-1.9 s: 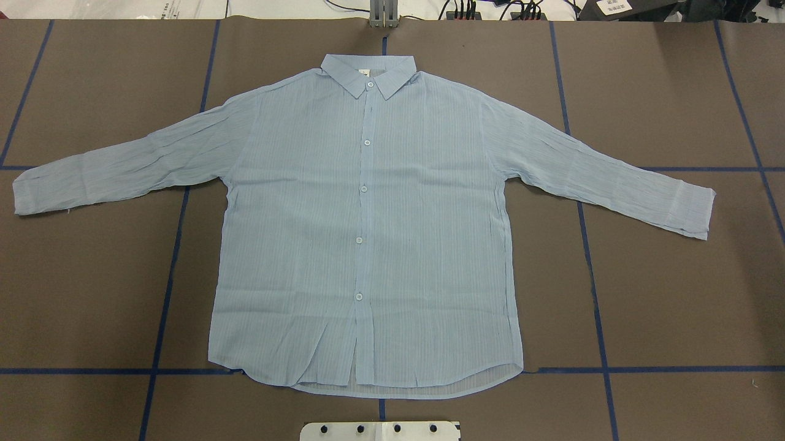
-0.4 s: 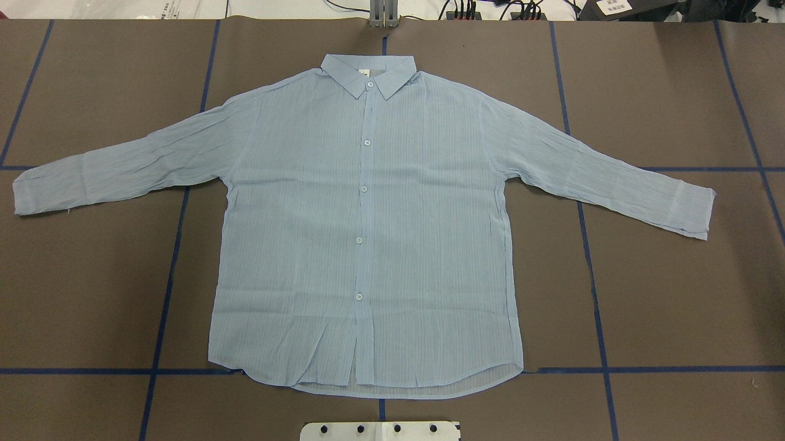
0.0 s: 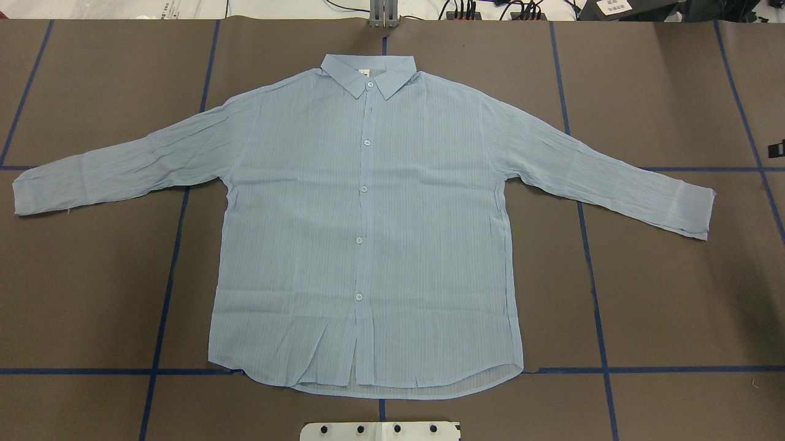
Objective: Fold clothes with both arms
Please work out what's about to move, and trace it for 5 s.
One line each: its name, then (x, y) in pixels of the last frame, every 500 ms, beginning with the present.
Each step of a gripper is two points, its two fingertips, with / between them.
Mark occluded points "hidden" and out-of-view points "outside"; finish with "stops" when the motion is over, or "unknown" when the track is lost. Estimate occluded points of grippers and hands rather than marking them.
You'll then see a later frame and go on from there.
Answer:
light blue button-up shirt: (365, 224) (365, 224) (365, 224) (365, 224) (365, 224) (363, 224) (355, 226) (347, 227) stops
robot's right gripper: (771, 153)/outside (692, 186)/(732, 194) (685, 203)/(716, 210) (693, 207)/(711, 211) (701, 208)/(703, 208) (677, 183)/(677, 183) (565, 104)/(565, 104) (428, 89)/(429, 89) (331, 129)/(331, 129) (292, 153)/(292, 153) (274, 169)/(291, 168)

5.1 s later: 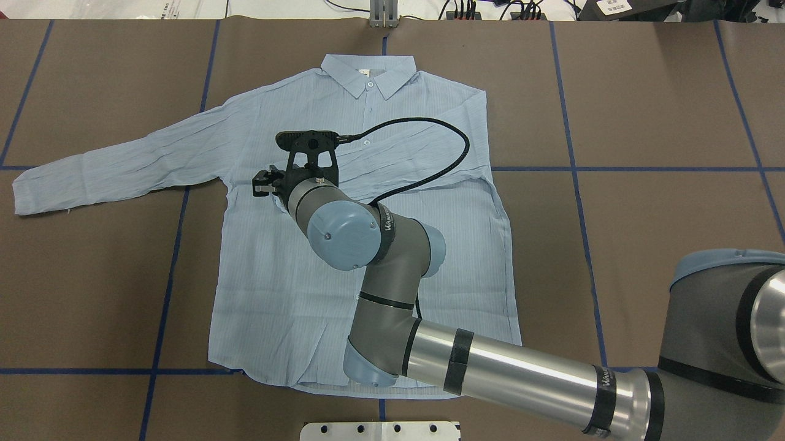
robot's left gripper: outside outside outside outside outside outside/(26, 200) (5, 197)/(40, 211) (7, 196)/(36, 205) (18, 203)/(32, 207) (20, 210)/(33, 214) (24, 213)/(33, 216)
robot's right gripper: (271, 170)/(292, 169) (302, 128)/(350, 129) (451, 63)/(498, 62) (605, 58)/(651, 51) (657, 67)/(703, 57) stops

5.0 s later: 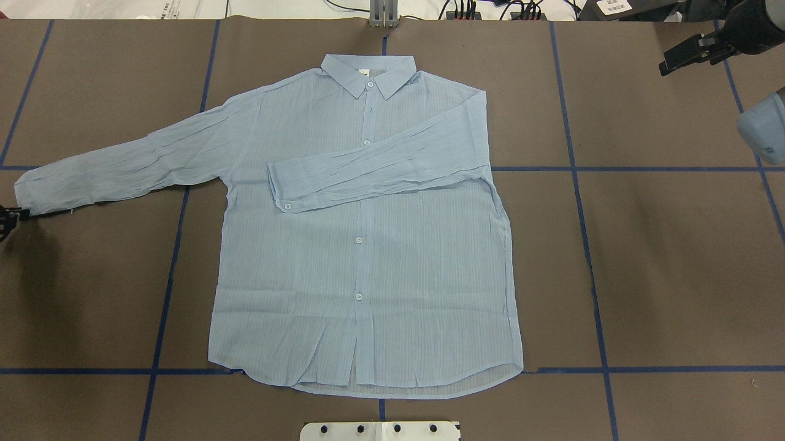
light blue button-up shirt: (342, 228) (344, 228) (348, 228) (358, 230) (363, 231) stops
robot's left gripper: (24, 212)/(33, 216) (37, 205)/(37, 205) (89, 162)/(90, 163) (213, 118)/(213, 118) (363, 124)/(363, 123) (420, 171)/(420, 171) (435, 208)/(448, 207) (395, 196)/(437, 205) (318, 178)/(357, 191) (228, 201)/(268, 216) (199, 280)/(244, 288)
robot's right gripper: (662, 71)/(708, 61) (662, 71)/(707, 61) (662, 71)/(708, 61) (663, 72)/(708, 63) (665, 75)/(711, 66) (667, 79)/(713, 70) (667, 79)/(712, 70) (635, 92)/(681, 86) (549, 145)/(597, 146) (537, 230)/(586, 235) (542, 279)/(593, 285)

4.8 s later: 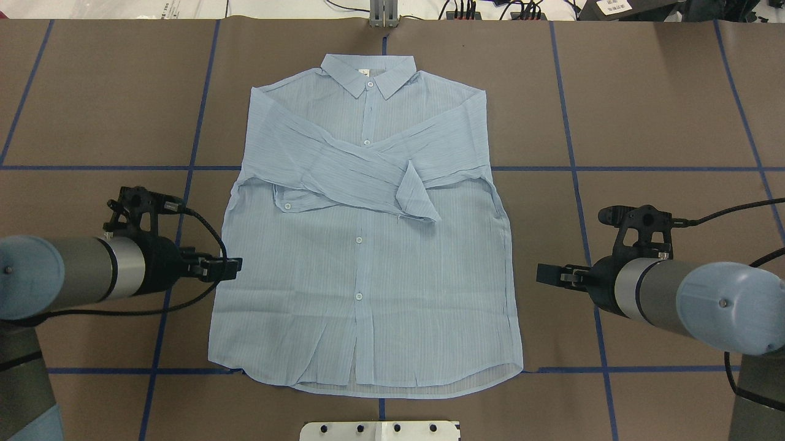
robot's left gripper: (198, 251)/(241, 262) (202, 326)/(248, 329) (211, 339)/(237, 341) (215, 342)/(231, 342) (215, 347)/(230, 348) (213, 350)/(229, 351) (211, 350)/(228, 352) (208, 351)/(228, 352) (219, 351)/(222, 352) (231, 351)/(231, 351) (235, 349)/(235, 349)
robot's right gripper: (542, 272)/(593, 278) (541, 282)/(592, 288) (541, 282)/(591, 288) (539, 285)/(590, 290) (539, 284)/(590, 289) (539, 284)/(590, 289) (539, 284)/(589, 289) (538, 285)/(589, 290) (538, 286)/(588, 291) (527, 302)/(577, 309) (514, 328)/(560, 333)

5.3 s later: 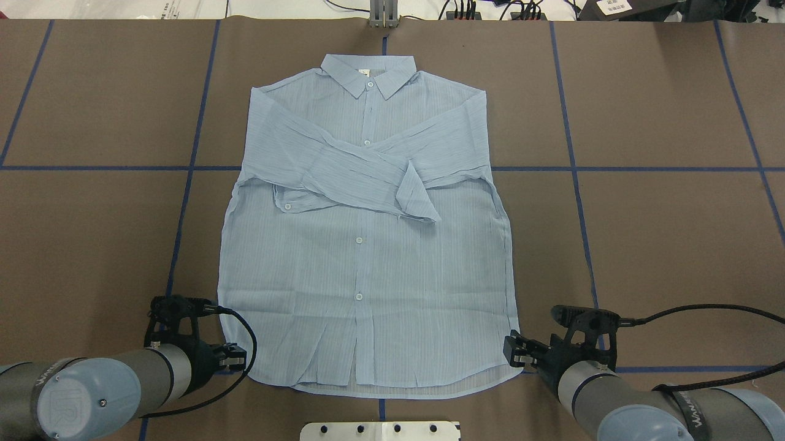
light blue button-up shirt: (368, 234) (368, 234) (368, 234) (368, 234) (368, 234) (371, 234) (378, 261) (383, 297) (382, 272) (379, 237) (379, 232)
robot's left gripper: (236, 348)/(236, 348) (236, 343)/(236, 343) (237, 343)/(237, 343) (238, 343)/(238, 343) (238, 343)/(239, 343) (243, 343)/(243, 343) (244, 364)/(244, 364) (199, 408)/(200, 408) (241, 323)/(241, 323) (242, 225)/(243, 225) (258, 181)/(258, 181)
robot's right gripper: (512, 336)/(548, 339) (508, 355)/(538, 357) (510, 364)/(536, 365) (506, 368)/(527, 369) (506, 368)/(518, 368) (513, 362)/(513, 362) (550, 367)/(550, 367) (575, 390)/(575, 390) (557, 318)/(557, 318) (521, 224)/(521, 224) (497, 168)/(497, 168)

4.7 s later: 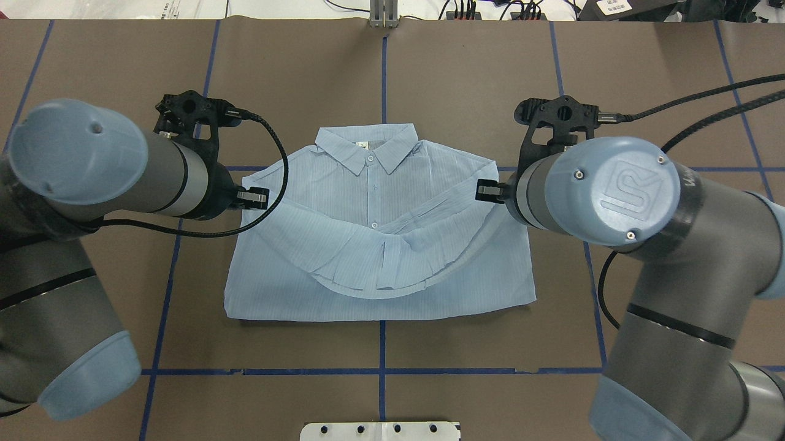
light blue button-up shirt: (379, 233) (379, 229) (377, 217) (376, 216) (375, 215) (375, 214) (375, 214) (375, 214) (367, 215) (351, 216) (336, 218)
robot's left gripper: (249, 203)/(249, 203) (261, 167)/(262, 167) (262, 144)/(263, 144) (255, 145)/(255, 145) (245, 141)/(269, 146) (212, 176)/(254, 186) (217, 251)/(259, 259) (234, 274)/(268, 279) (244, 274)/(262, 277) (233, 269)/(233, 269) (161, 196)/(162, 196)
robot's right gripper: (510, 197)/(510, 197) (497, 153)/(497, 153) (505, 130)/(505, 130) (501, 148)/(501, 148) (478, 153)/(505, 155) (475, 151)/(521, 154) (476, 151)/(521, 155) (475, 152)/(521, 155) (474, 155)/(520, 158) stops

